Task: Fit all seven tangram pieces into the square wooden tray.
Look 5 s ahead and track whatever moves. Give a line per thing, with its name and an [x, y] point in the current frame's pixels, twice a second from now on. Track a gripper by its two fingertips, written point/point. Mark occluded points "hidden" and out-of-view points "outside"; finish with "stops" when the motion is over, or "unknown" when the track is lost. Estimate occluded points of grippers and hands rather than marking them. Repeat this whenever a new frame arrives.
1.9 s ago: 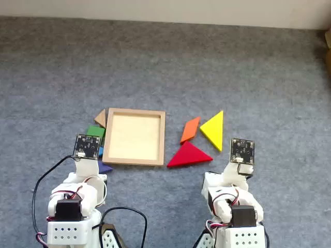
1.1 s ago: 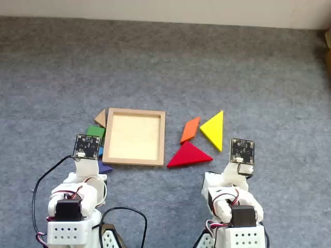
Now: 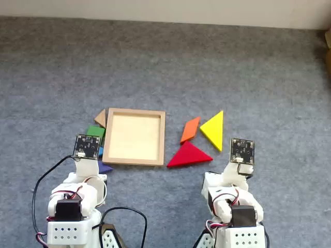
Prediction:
right gripper: [226, 171]/[231, 171] [226, 171]/[231, 171] [220, 168]/[226, 168] [214, 166]/[221, 165] [222, 146]/[230, 145] [227, 122]/[236, 120] [220, 122]/[235, 123] [211, 125]/[230, 126] [206, 128]/[227, 129] [206, 130]/[225, 130] [206, 130]/[223, 130]

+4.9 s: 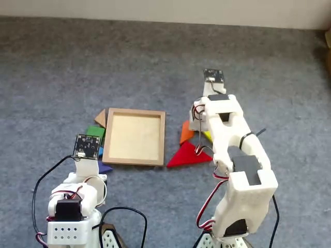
yellow triangle: [215, 130] [216, 130] [218, 123] hidden [155, 136] [153, 139] [158, 139] [157, 138] [158, 138] [160, 138] [161, 138]
square wooden tray: [135, 137] [135, 137] [135, 137] [135, 137] [135, 137] [136, 137] [144, 139] stops
right gripper: [206, 130]/[223, 130] [207, 130]/[223, 131] [210, 122]/[226, 123] [172, 130]/[188, 128] [146, 137]/[162, 135] [144, 139]/[160, 138] [144, 139]/[167, 138] [148, 137]/[169, 134] [148, 139]/[168, 133] [156, 137]/[176, 133] [171, 134]/[192, 129]

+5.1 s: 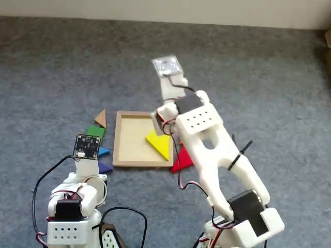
red triangle: [190, 158] [190, 158] [192, 158] [199, 165] [203, 169] [203, 169] [203, 169] [202, 170] [201, 170] [201, 171] [203, 174]
right gripper: [174, 134]/[195, 129] [180, 150]/[201, 145] [190, 150]/[210, 146] [205, 157]/[226, 152] [212, 162]/[233, 156] [207, 166]/[228, 159] [202, 170]/[222, 161] [202, 172]/[221, 162] [202, 174]/[222, 164] [203, 175]/[222, 165] [206, 177]/[225, 167]

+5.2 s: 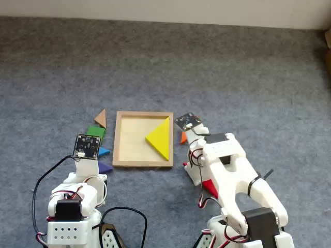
red triangle: [205, 175] [205, 168] [205, 168] [204, 168] [204, 168] [204, 169] [204, 170] [199, 157] [198, 142] hidden hidden
right gripper: [208, 178]/[227, 167] [210, 171]/[230, 160] [205, 172]/[223, 161] [201, 172]/[217, 160] [200, 172]/[213, 161] [200, 173]/[213, 162] [201, 174]/[213, 164] [197, 163]/[207, 149] [191, 149]/[195, 132] [194, 144]/[201, 131] [199, 142]/[212, 133]

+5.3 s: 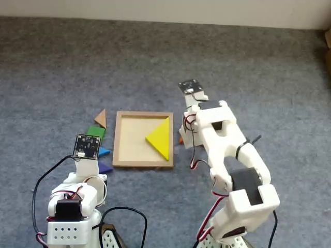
right gripper: [202, 141]/[219, 135] [203, 140]/[221, 136] [201, 137]/[221, 135] [200, 133]/[221, 133] [200, 134]/[222, 134] [201, 136]/[223, 135] [201, 140]/[223, 136] [202, 142]/[222, 136] stops

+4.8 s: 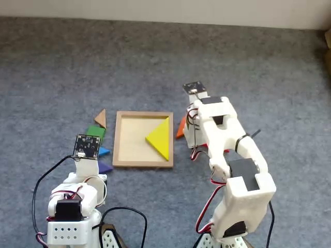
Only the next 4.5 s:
red triangle: [211, 137] [211, 137] [211, 137] [211, 136] [211, 136] [211, 136] [212, 137] [213, 137] [190, 131] [167, 125]
right gripper: [202, 144]/[222, 137] [203, 142]/[223, 136] [204, 141]/[224, 134] [204, 140]/[224, 133] [204, 140]/[223, 132] [203, 140]/[222, 133] [203, 140]/[221, 133] [205, 139]/[221, 134] [185, 136]/[194, 126] [164, 133]/[167, 117]

